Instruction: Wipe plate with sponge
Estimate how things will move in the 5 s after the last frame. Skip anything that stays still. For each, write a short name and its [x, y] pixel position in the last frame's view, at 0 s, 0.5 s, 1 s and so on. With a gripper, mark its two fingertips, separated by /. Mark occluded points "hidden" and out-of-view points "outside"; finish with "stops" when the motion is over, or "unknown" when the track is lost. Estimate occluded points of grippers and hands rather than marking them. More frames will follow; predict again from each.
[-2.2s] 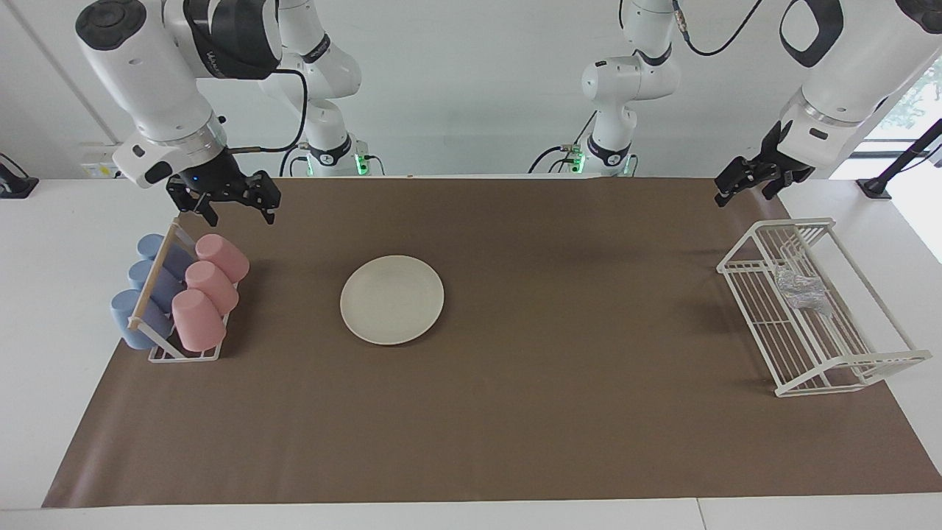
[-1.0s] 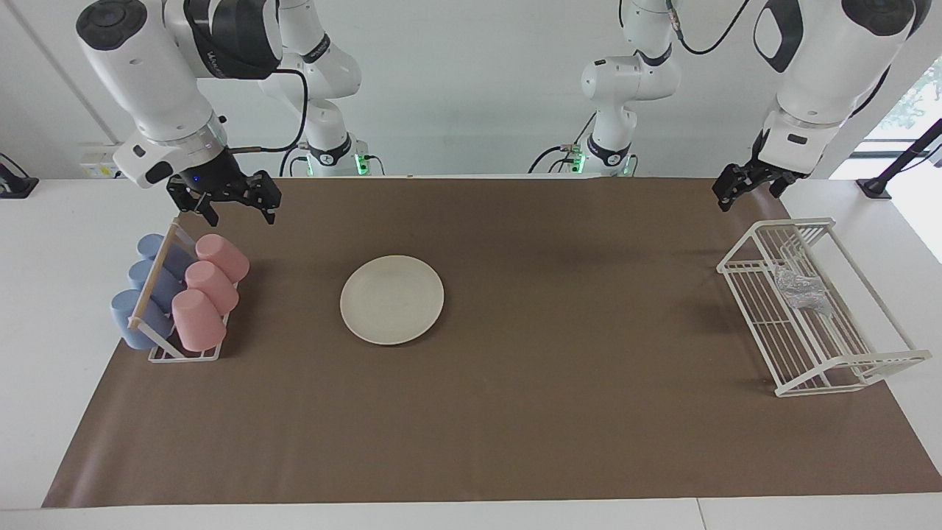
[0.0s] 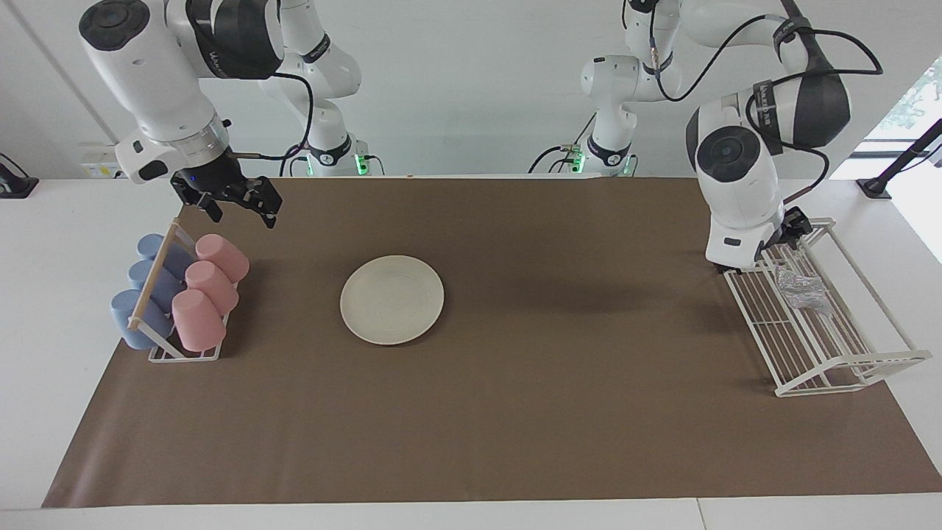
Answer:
silver mesh sponge: [802, 290] [802, 290] [802, 290] [804, 293] [808, 295] [806, 290] [738, 269] [704, 242] [640, 216] [586, 208] [551, 206]
robot's left gripper: [760, 285]/[811, 261] [767, 309]/[814, 285] [773, 304]/[819, 279] [784, 299]/[813, 283] [797, 294]/[799, 293] [791, 278]/[793, 276] [734, 260]/[736, 259] [701, 225]/[702, 225] [646, 208]/[646, 208] [606, 202]/[606, 203] [562, 202]/[562, 202]
robot's right gripper: [240, 216]/[286, 228] [269, 207]/[304, 231] [312, 196]/[338, 227] [362, 198]/[383, 232] [417, 206]/[438, 242] [431, 195]/[451, 231] [431, 193]/[451, 229] [437, 195]/[455, 231] [461, 196]/[471, 233] [484, 195]/[491, 230] [510, 191]/[513, 226]

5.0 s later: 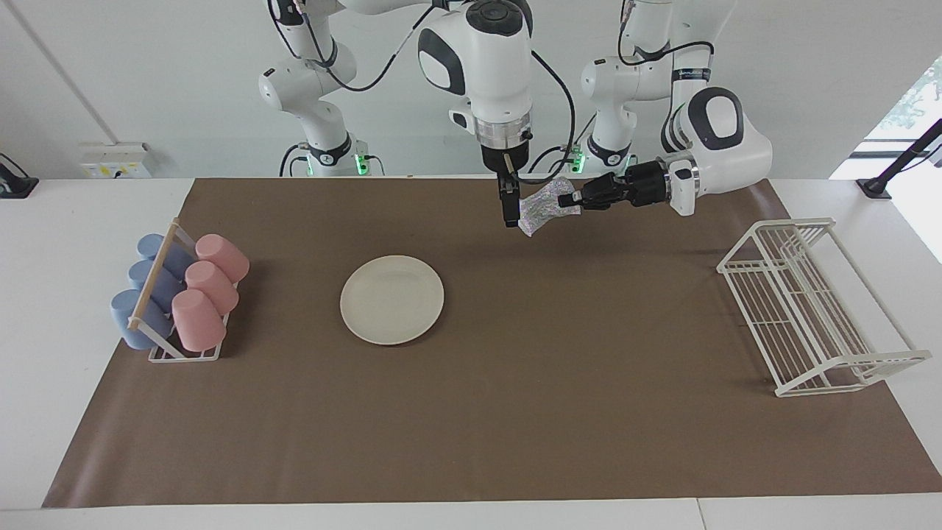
silver mesh sponge: [548, 206] [537, 206] [536, 205] [536, 205] [520, 206] [457, 250] [419, 280] [388, 292] [394, 290] [391, 291] [386, 292]
robot's left gripper: [561, 202]/[561, 203] [553, 200]/[553, 201] [552, 200]/[552, 200] [552, 200]/[552, 201] [553, 195]/[551, 204] [564, 190]/[558, 207] [574, 204]/[576, 219] [582, 216]/[594, 228] [583, 225]/[599, 235] stops
robot's right gripper: [511, 191]/[515, 225] [522, 195]/[528, 228] [522, 198]/[529, 226] [528, 212]/[529, 217] [505, 215]/[507, 220] [408, 277]/[411, 282] [410, 289]/[412, 293] [374, 304]/[377, 308] [382, 301]/[385, 305] [396, 296]/[399, 300] [376, 303]/[379, 307]

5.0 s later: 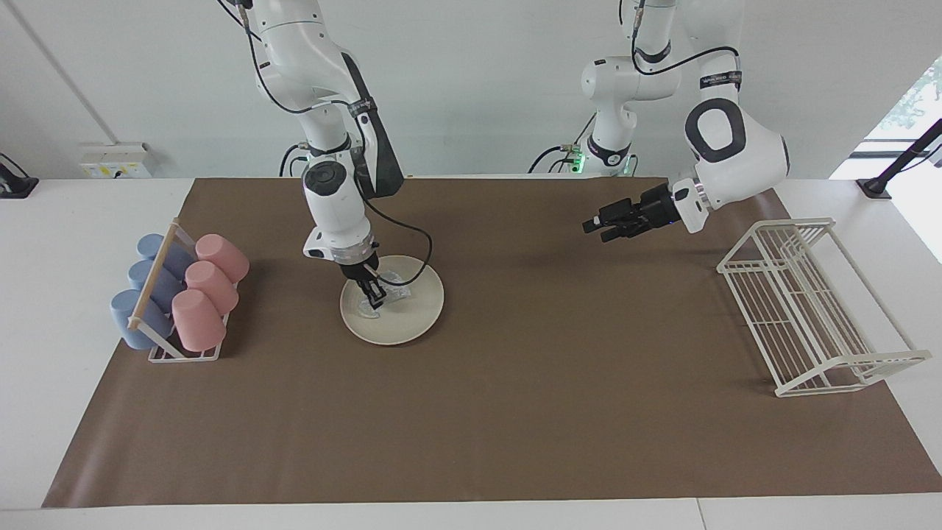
silver mesh sponge: [384, 293] [419, 282] [425, 281] [445, 270] [481, 231] [503, 192] [503, 184] [503, 185] [503, 186] [504, 187] [517, 199]
robot's left gripper: [586, 229]/[602, 238] [586, 229]/[602, 238] [586, 229]/[602, 238] [587, 229]/[603, 238] [589, 227]/[601, 237] [574, 205]/[578, 222] [544, 178]/[549, 201] [526, 169]/[533, 193] [521, 177]/[523, 182] [522, 178]/[522, 179] [533, 191]/[533, 192]
robot's right gripper: [375, 304]/[378, 307] [414, 290]/[416, 294] [416, 291]/[418, 294] [436, 280]/[437, 284] [479, 236]/[480, 241] [493, 197]/[494, 202] [493, 192]/[494, 197] [493, 192]/[494, 197] [493, 193]/[494, 198] [487, 188]/[492, 204] [407, 181]/[437, 207]

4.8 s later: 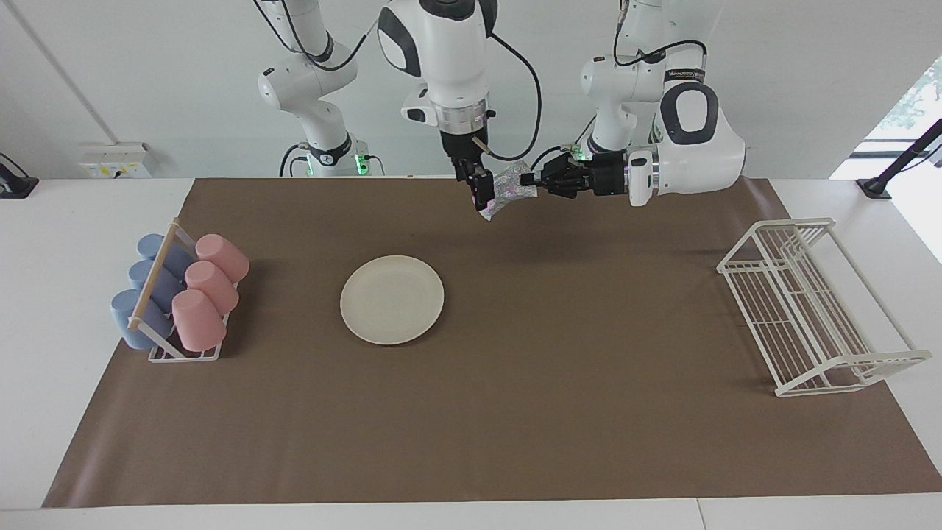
silver mesh sponge: [508, 188] [535, 222] [569, 246] [622, 262] [677, 255] [743, 242] [783, 255] [797, 263] [798, 276] stops
robot's left gripper: [526, 182]/[526, 182] [546, 212]/[547, 213] [571, 234]/[572, 235] [620, 247]/[622, 247] [673, 240]/[674, 240] [734, 232]/[736, 231] [768, 256]/[769, 255] [781, 266]/[782, 265] [783, 274]/[784, 273] [780, 279]/[786, 275] [761, 290]/[799, 265]
robot's right gripper: [442, 180]/[466, 209] [330, 196]/[370, 214] [264, 208]/[312, 210] [248, 208]/[296, 208] [241, 196]/[290, 196] [226, 196]/[275, 197] [223, 199]/[272, 200] [222, 200]/[271, 199] [216, 200]/[266, 199] stops

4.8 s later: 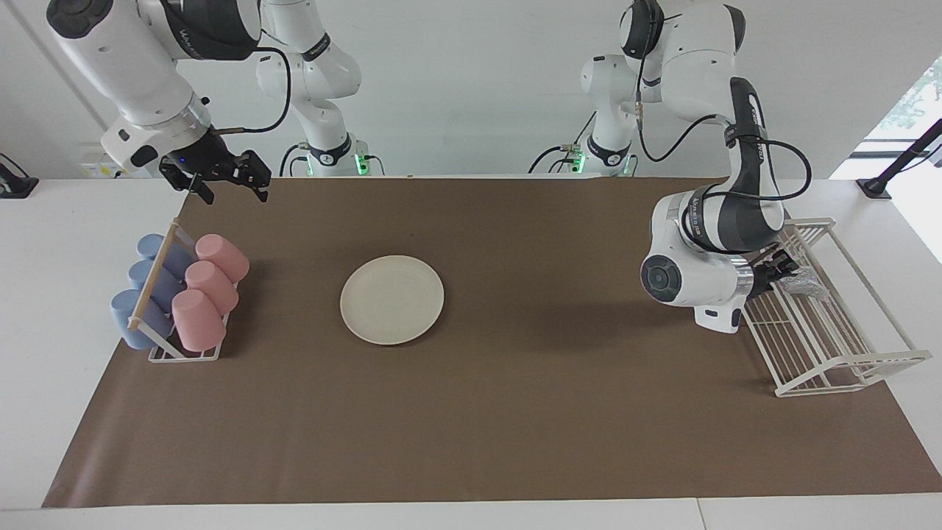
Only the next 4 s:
robot's left gripper: [770, 286]/[794, 270] [759, 291]/[799, 264] [747, 291]/[790, 263] [752, 258]/[796, 231] [737, 199]/[781, 186] [707, 204]/[749, 198] [713, 195]/[759, 187] stops
robot's right gripper: [214, 201]/[264, 199] [214, 201]/[264, 199] [215, 201]/[264, 199] [215, 201]/[264, 199] [213, 201]/[264, 199] [211, 201]/[262, 199] [192, 192]/[248, 192] [201, 191]/[256, 189] [202, 190]/[257, 188]

